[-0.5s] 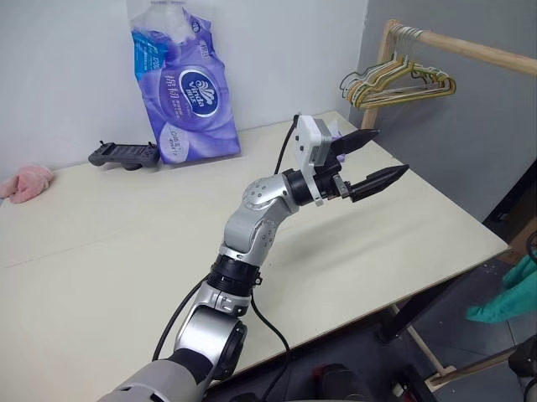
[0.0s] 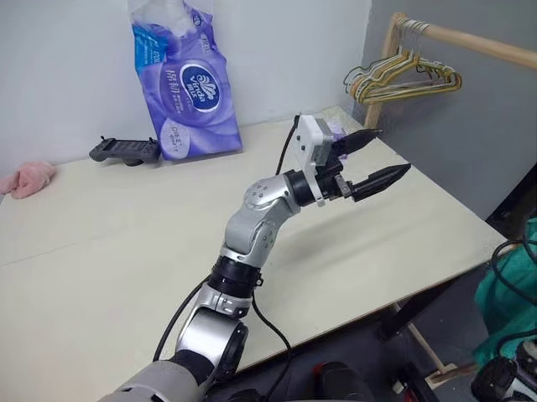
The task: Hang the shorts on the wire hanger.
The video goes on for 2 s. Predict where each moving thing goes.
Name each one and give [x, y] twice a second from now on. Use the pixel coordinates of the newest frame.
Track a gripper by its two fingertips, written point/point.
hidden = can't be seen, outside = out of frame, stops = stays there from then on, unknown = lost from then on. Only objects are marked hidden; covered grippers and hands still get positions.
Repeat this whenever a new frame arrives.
teal shorts: [514, 295] [485, 291] [491, 281] [494, 292] [508, 340]
left gripper: [383, 131]/[411, 165] [369, 139]/[400, 168] [346, 138]/[377, 163] [274, 153]/[310, 169] [174, 198]/[221, 196]
right gripper: outside outside [438, 191]/[490, 194] [385, 173]/[433, 170] [332, 173]/[375, 166]

